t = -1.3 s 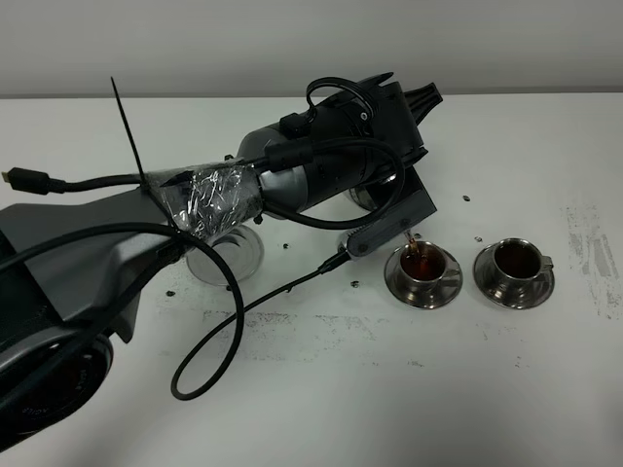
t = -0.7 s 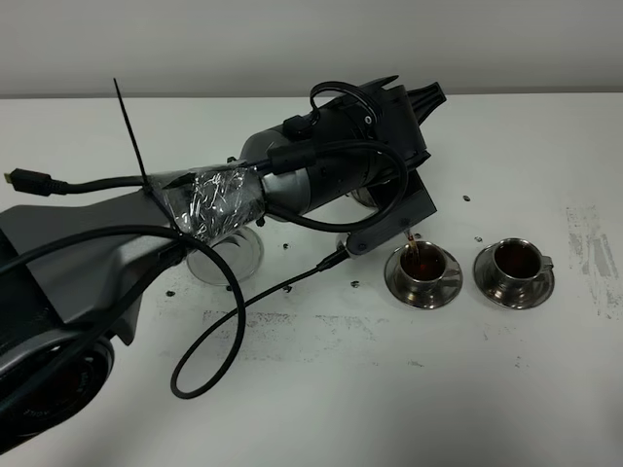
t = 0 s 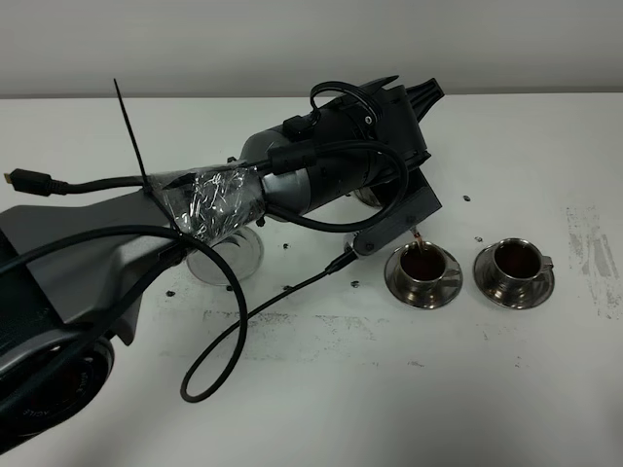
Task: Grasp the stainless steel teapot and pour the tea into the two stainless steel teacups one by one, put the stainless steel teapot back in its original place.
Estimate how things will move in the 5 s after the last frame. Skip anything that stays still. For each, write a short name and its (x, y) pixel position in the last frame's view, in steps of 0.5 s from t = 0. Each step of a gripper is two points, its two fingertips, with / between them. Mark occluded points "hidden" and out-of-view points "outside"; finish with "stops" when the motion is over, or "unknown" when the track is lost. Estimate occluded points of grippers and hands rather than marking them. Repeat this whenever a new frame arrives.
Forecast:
stainless steel teapot: (386, 178) (373, 186) (363, 185) (355, 195) (347, 235) (339, 274) (319, 284) (278, 255) (239, 227) (203, 207) (218, 230)
black robot gripper: (368, 141)/(359, 150) (346, 156)/(337, 166) (323, 164)/(316, 176) (306, 188)/(303, 200) (299, 238)/(302, 249) (292, 288)/(300, 298) (273, 305)/(284, 314) (233, 280)/(244, 289) (194, 256)/(206, 265) (166, 235)/(178, 243) (183, 259)/(196, 266)

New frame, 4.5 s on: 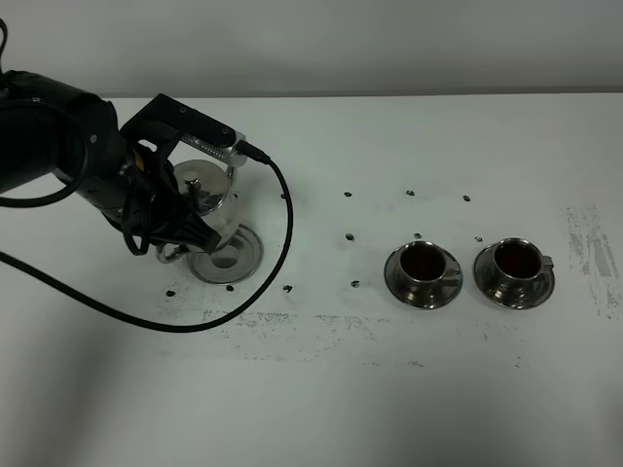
stainless steel teapot: (201, 206) (218, 231) stops
black robot gripper: (165, 234)/(177, 242) (184, 260)/(197, 267) (188, 262)/(201, 269) (183, 260)/(204, 269) (159, 187)/(185, 197) (78, 146)/(110, 149) outside outside outside outside outside

